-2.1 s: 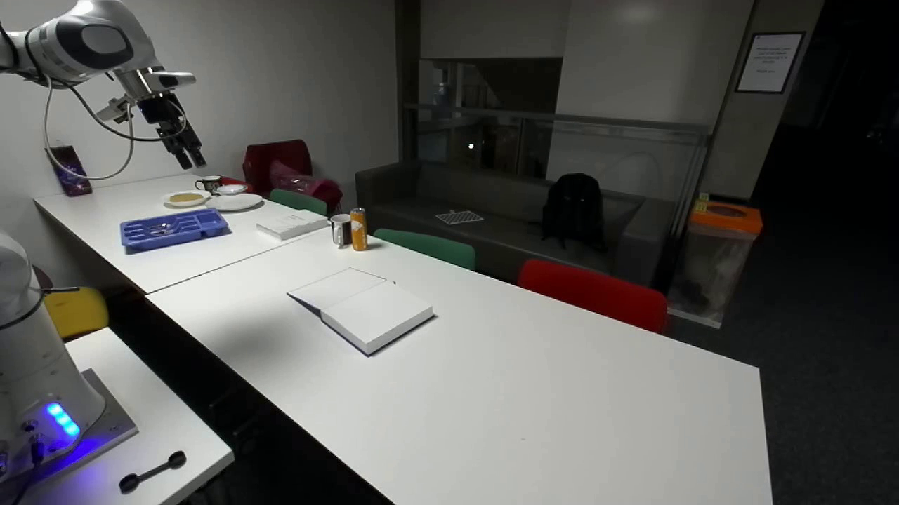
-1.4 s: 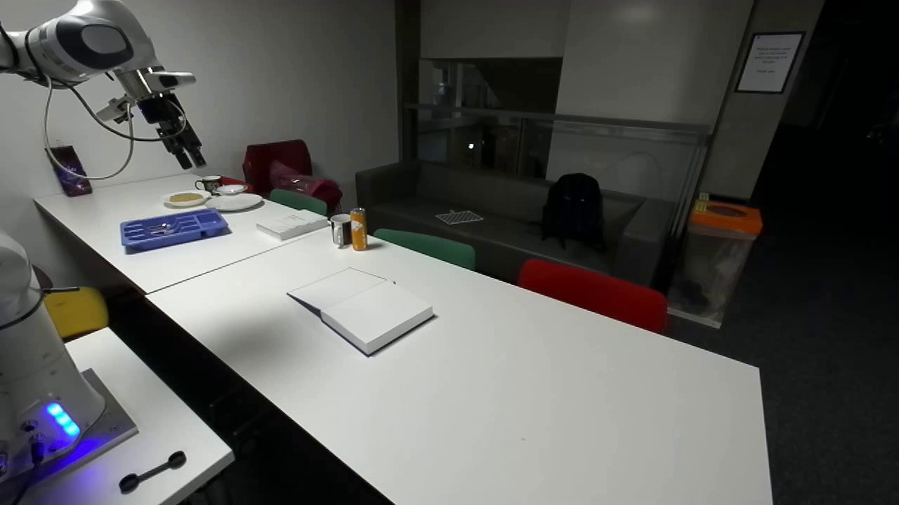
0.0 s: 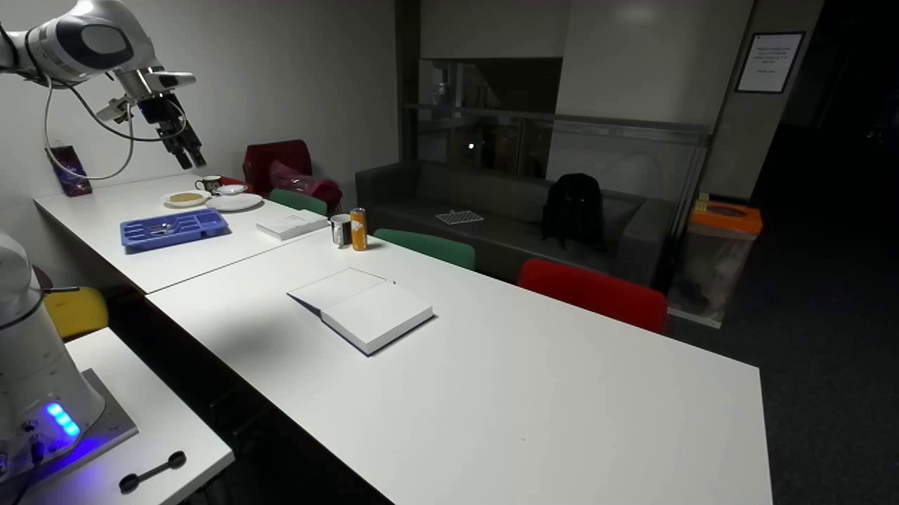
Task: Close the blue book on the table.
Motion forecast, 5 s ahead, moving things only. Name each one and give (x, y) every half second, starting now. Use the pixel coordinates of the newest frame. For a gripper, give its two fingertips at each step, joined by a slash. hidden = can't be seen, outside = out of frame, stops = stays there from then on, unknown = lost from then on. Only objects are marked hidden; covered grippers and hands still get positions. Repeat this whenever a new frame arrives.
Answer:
gripper: (204, 168)/(190, 168) (204, 168)/(190, 168) (215, 177)/(195, 179) (216, 179)/(195, 181) (225, 186)/(197, 190) (250, 210)/(219, 214) (261, 251)/(228, 251) (260, 251)/(228, 252) (270, 263)/(235, 268) (288, 269)/(256, 280) (286, 276)/(254, 285)

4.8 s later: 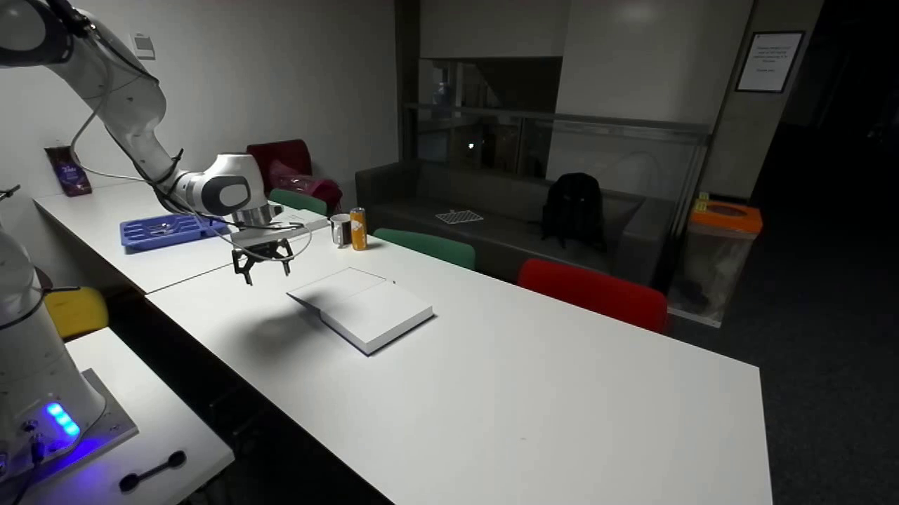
gripper: (286, 275)/(254, 285) (288, 274)/(257, 285) (295, 277)/(267, 293) (317, 266)/(292, 285) (319, 270)/(295, 289) (316, 278)/(292, 297) (316, 279)/(293, 299) (317, 282)/(293, 301) stops

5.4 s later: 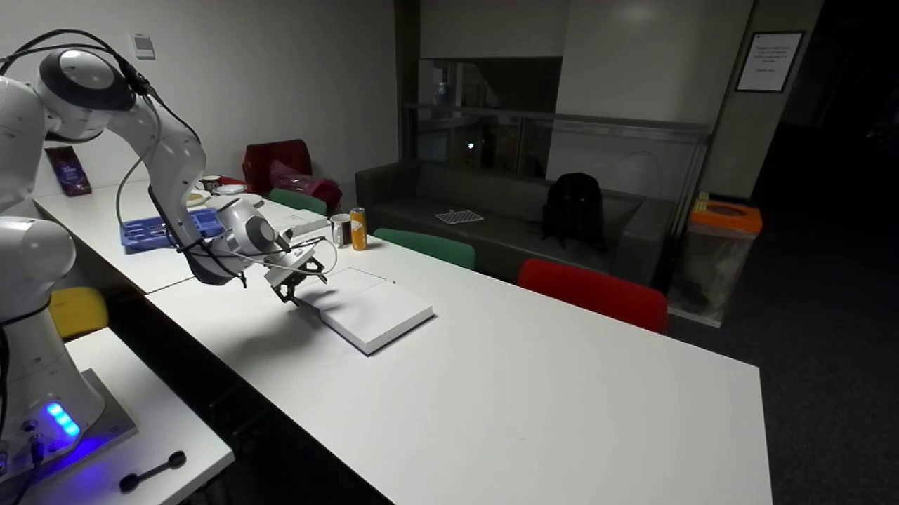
blue hardcover book: (361, 307) (363, 306) (365, 302) (368, 296) (368, 292) (369, 289) (369, 287) (371, 286) (373, 288) (377, 293) (384, 312)
gripper: (323, 283)/(301, 304) (325, 277)/(303, 298) (328, 267)/(308, 288) (331, 255)/(312, 277) (334, 240)/(316, 262) (333, 234)/(316, 255) (334, 238)/(319, 258) (338, 242)/(324, 262) (340, 245)/(328, 264) (342, 249)/(330, 267) (348, 246)/(337, 264)

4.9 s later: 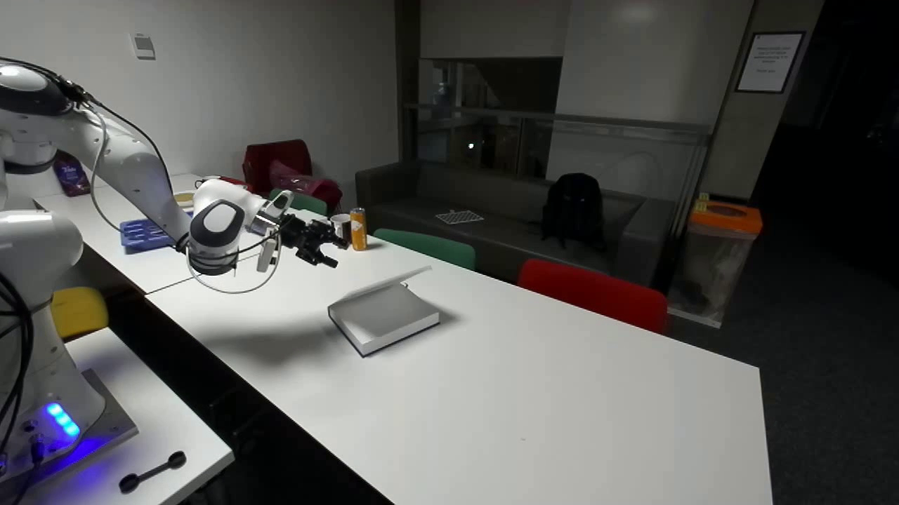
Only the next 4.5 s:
gripper: (347, 247)/(336, 264) (346, 245)/(333, 259) (343, 250)/(325, 258) (338, 267)/(317, 269) (324, 264)/(302, 263) (317, 256)/(294, 252) (315, 259)/(292, 251) (335, 276)/(313, 270) (347, 282)/(326, 278) (352, 282)/(332, 277)

